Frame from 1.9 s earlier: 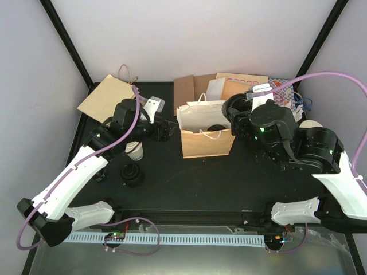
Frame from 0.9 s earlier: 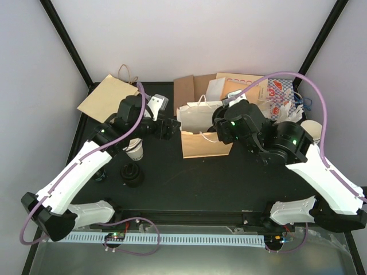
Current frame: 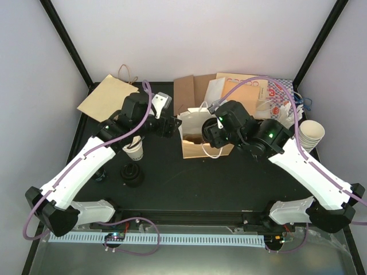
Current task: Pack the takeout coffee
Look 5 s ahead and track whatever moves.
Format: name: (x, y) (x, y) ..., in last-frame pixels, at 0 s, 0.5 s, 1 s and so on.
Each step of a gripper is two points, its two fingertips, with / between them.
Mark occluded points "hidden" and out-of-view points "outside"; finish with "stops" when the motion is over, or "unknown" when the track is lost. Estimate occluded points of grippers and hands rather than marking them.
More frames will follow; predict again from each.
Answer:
tan paper bag with white handles: (205, 134) (209, 148) (210, 151) (210, 151) (207, 148) (202, 151) (200, 159) (198, 167) (200, 171) (201, 175) (201, 179)
black lidded coffee cup: (212, 132) (213, 146) (212, 148) (212, 149) (210, 152) (204, 160) (200, 168) (196, 176) (195, 179) (193, 182) (191, 185)
black lidded coffee cup: hidden hidden hidden hidden hidden hidden hidden (207, 159) (210, 165) (212, 170) (213, 175)
brown pulp cup carrier: (204, 143) (205, 147) (205, 148) (205, 149) (203, 151) (197, 157) (194, 163) (192, 165) hidden hidden hidden
robot's left gripper: (163, 114)/(180, 122) (171, 112)/(186, 125) (190, 123)/(199, 138) (196, 131)/(198, 136) (195, 134)/(195, 134) (188, 137)/(188, 137) (183, 143)/(183, 143) (181, 156)/(181, 156) (187, 174)/(187, 174) stops
robot's right gripper: (206, 131)/(222, 124) (209, 148)/(223, 140) (208, 148)/(222, 140) (208, 149)/(222, 140) (207, 152)/(220, 143) (202, 162)/(214, 150) (200, 174)/(207, 158) (197, 196)/(197, 177) (198, 196)/(197, 178) (197, 198)/(194, 182) (193, 198)/(189, 183)

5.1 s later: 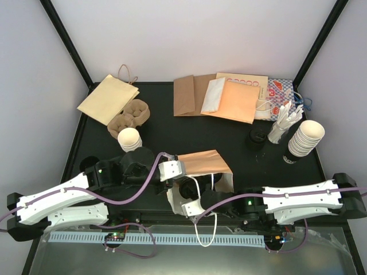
robot's left gripper: (186, 176)/(186, 177) (184, 178)/(185, 178) (184, 179)/(184, 179) (184, 180)/(184, 180) (181, 170)/(185, 185) (153, 129)/(172, 138) (156, 132)/(173, 135) (167, 139)/(180, 141) (169, 148)/(180, 150) (169, 151)/(179, 152) (173, 153)/(183, 155)
robot's right gripper: (192, 199)/(188, 184) (192, 199)/(187, 184) (192, 197)/(187, 182) (188, 195)/(184, 180) (187, 195)/(183, 180) stops

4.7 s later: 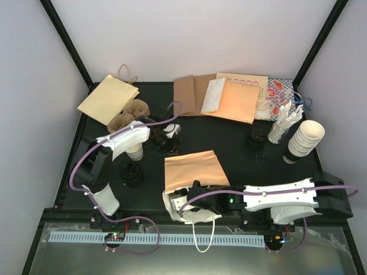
tan paper bag with white handles: (196, 183) (194, 184) (193, 185) (191, 186) (191, 186) (192, 184) (192, 178) (191, 172) (191, 163) (191, 156) (190, 155)
black lidded coffee cup: (183, 186) hidden hidden hidden hidden hidden hidden hidden (180, 167) (180, 161) (180, 159)
black lidded coffee cup: hidden hidden hidden hidden hidden hidden hidden hidden (205, 166) (205, 159) (204, 158)
robot's left gripper: (170, 152)/(180, 153) (176, 154)/(185, 156) (180, 155)/(185, 156) (183, 157)/(186, 158) (183, 158)/(186, 159) (179, 155)/(188, 157) (168, 127)/(185, 128) (150, 111)/(169, 113) (140, 113)/(160, 116) (135, 116)/(156, 120) (136, 121)/(156, 126)
robot's right gripper: (185, 195)/(181, 180) (183, 194)/(180, 180) (181, 192)/(178, 177) (179, 191)/(177, 177) (179, 190)/(176, 175) (180, 188)/(178, 172) (181, 184)/(179, 167) (180, 180)/(178, 164) (180, 175)/(178, 160) (179, 169)/(179, 155) (178, 169)/(177, 155)

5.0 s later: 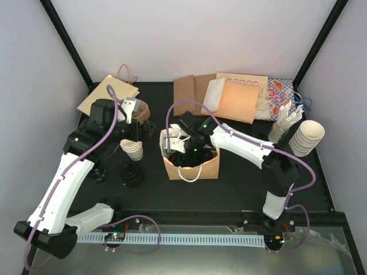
robot's left gripper: (136, 121)/(156, 126) (138, 123)/(158, 128) (141, 125)/(160, 130) (155, 140)/(165, 142) (161, 140)/(169, 142) (164, 135)/(172, 137) (163, 134)/(170, 137) (157, 143)/(166, 145) (158, 146)/(166, 148) (154, 144)/(163, 147) (141, 141)/(154, 145)
robot's right gripper: (178, 169)/(178, 155) (179, 170)/(178, 156) (182, 174)/(181, 153) (184, 174)/(184, 153) (186, 172)/(186, 151) (188, 168)/(190, 145) (186, 161)/(190, 137) (182, 149)/(189, 123) (174, 140)/(186, 117) (178, 126)/(199, 112) (209, 140)/(231, 125)

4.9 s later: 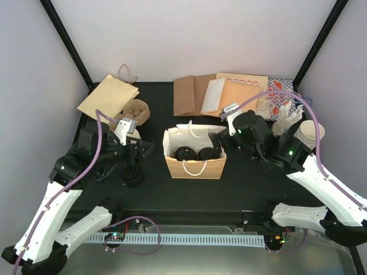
tan paper bag with white handles: (194, 152) (197, 161) (197, 164) (196, 158) (194, 153) stops
black lidded coffee cup: (185, 156) (186, 162) (185, 165) (184, 161) (183, 157) stops
robot's left gripper: (141, 141)/(154, 146) (141, 135)/(156, 140) (145, 130)/(160, 135) (156, 136)/(169, 142) (150, 135)/(165, 142) (138, 134)/(157, 139) (137, 137)/(157, 145) (132, 141)/(152, 150) stops
robot's right gripper: (209, 135)/(233, 122) (206, 161)/(221, 140) (204, 171)/(218, 148) (206, 153)/(225, 130) (229, 132)/(257, 119) (254, 121)/(283, 120) (258, 117)/(285, 121) (282, 110)/(296, 115) (293, 112)/(303, 118) (292, 113)/(299, 117) (292, 113)/(297, 116)

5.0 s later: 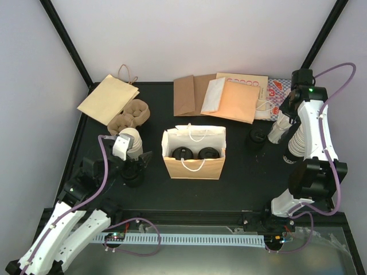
robot's right gripper: (292, 113)/(297, 116) (298, 109)/(298, 109) (302, 105)/(303, 105) (311, 97)/(311, 98) (318, 95)/(318, 95) (324, 96)/(325, 97) (315, 103)/(316, 103) (306, 106)/(306, 106) (300, 111)/(301, 112) (293, 117)/(295, 119) (291, 119)/(295, 121)

